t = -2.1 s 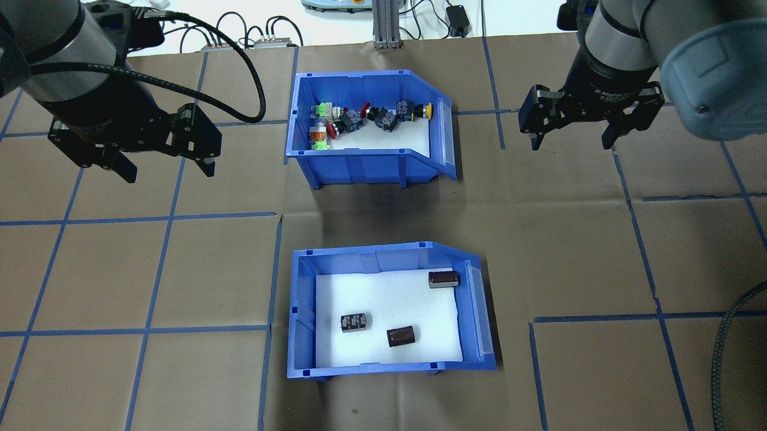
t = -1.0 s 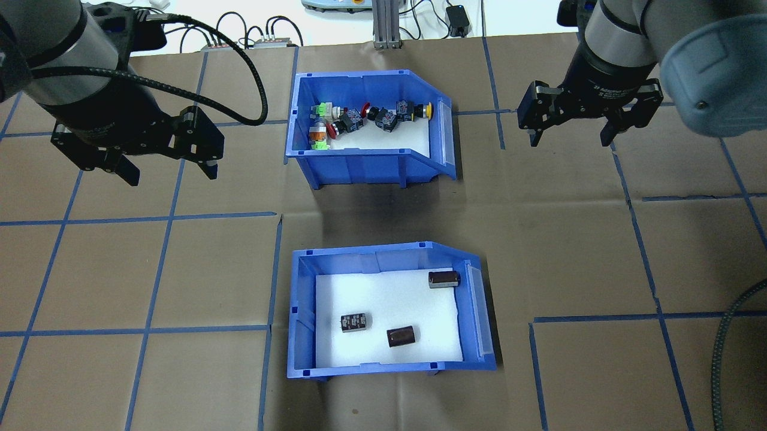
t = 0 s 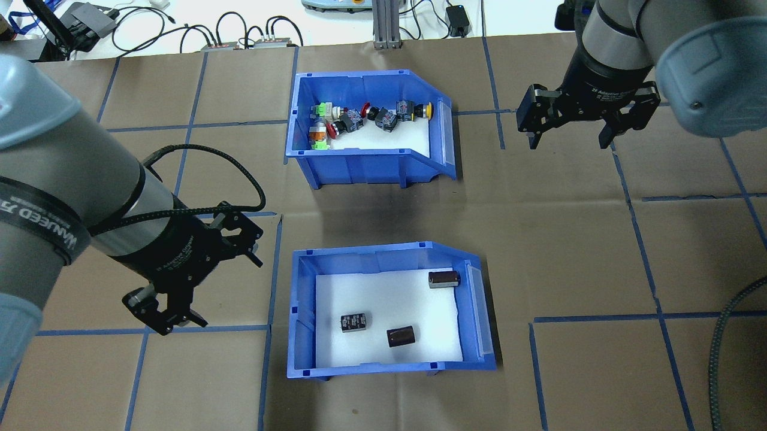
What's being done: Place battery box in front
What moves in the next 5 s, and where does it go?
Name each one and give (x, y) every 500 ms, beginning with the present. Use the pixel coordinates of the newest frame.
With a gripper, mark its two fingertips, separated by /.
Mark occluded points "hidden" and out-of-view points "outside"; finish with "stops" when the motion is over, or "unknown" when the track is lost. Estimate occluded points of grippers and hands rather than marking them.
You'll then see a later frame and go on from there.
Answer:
blue bin with black batteries: (389, 311) (389, 311) (389, 311) (389, 311) (389, 311) (389, 311) (389, 311) (390, 307) (385, 301) (375, 296) (332, 262)
blue bin with colorful push buttons: (372, 128) (372, 128) (372, 128) (372, 128) (372, 128) (372, 128) (372, 128) (372, 128) (380, 113) (393, 92) (482, 58)
robot's left gripper: (200, 317)/(252, 264) (254, 369)/(283, 303) (307, 389)/(318, 324) (335, 388)/(340, 327) (349, 398)/(350, 339) (359, 396)/(359, 340) (370, 375)/(370, 358) (385, 364)/(385, 364) (386, 359)/(386, 359) (366, 357)/(366, 357) (316, 322)/(316, 322)
robot's right gripper: (534, 144)/(600, 144) (534, 143)/(599, 143) (518, 139)/(576, 124) (449, 130)/(492, 100) (389, 142)/(409, 99) (361, 153)/(367, 110) (347, 173)/(351, 132) (346, 176)/(347, 163) (347, 166)/(347, 166) (371, 122)/(371, 122) (465, 79)/(465, 79)

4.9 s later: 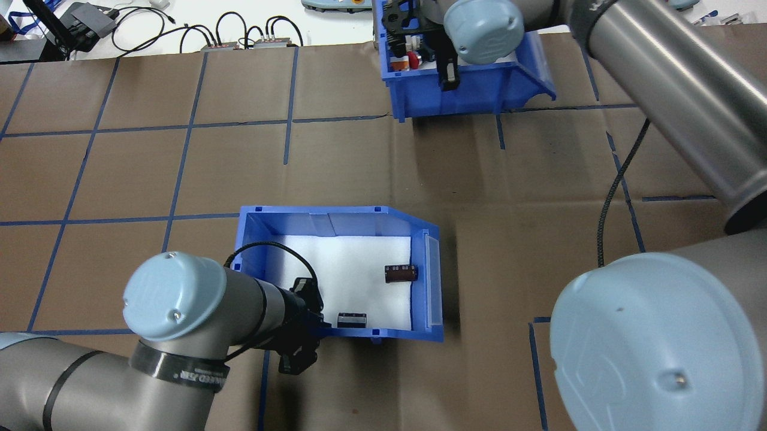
blue bin with black batteries: (338, 273) (305, 214) (334, 165) (371, 134) (383, 125) (380, 134) stops
blue bin with colorful push buttons: (463, 55) (566, 69) (607, 123) (619, 163) (628, 181) (628, 191) (623, 213) (589, 247) (551, 266) (515, 275) (467, 278)
robot's left gripper: (326, 333)/(326, 333) (290, 265)/(290, 265) (319, 205)/(319, 205) (362, 174)/(362, 174) (374, 171)/(377, 153) (353, 179)/(360, 139) (305, 164)/(320, 118) (213, 159)/(267, 126) (175, 164)/(241, 167) (182, 183)/(248, 189) (177, 181)/(242, 185)
robot's right gripper: (445, 83)/(445, 83) (556, 94)/(556, 94) (612, 161)/(612, 161) (630, 209)/(630, 209) (640, 227)/(640, 227) (640, 231)/(640, 231) (629, 264)/(629, 264) (590, 306)/(590, 306) (541, 326)/(541, 326) (498, 332)/(498, 332) (446, 334)/(446, 334)

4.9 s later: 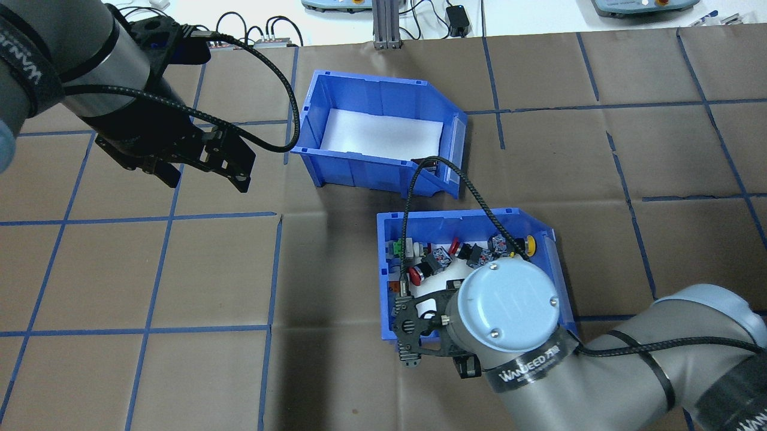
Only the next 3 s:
blue bin with colorful push buttons: (473, 278) (440, 279) stops
robot's left gripper: (179, 182)/(244, 187) (164, 171)/(230, 174) stops
robot's right gripper: (455, 334)/(455, 334) (421, 353)/(416, 319) (419, 364)/(412, 308) (436, 337)/(434, 279) (484, 286)/(493, 228) (535, 215)/(578, 174) (532, 158)/(594, 144)

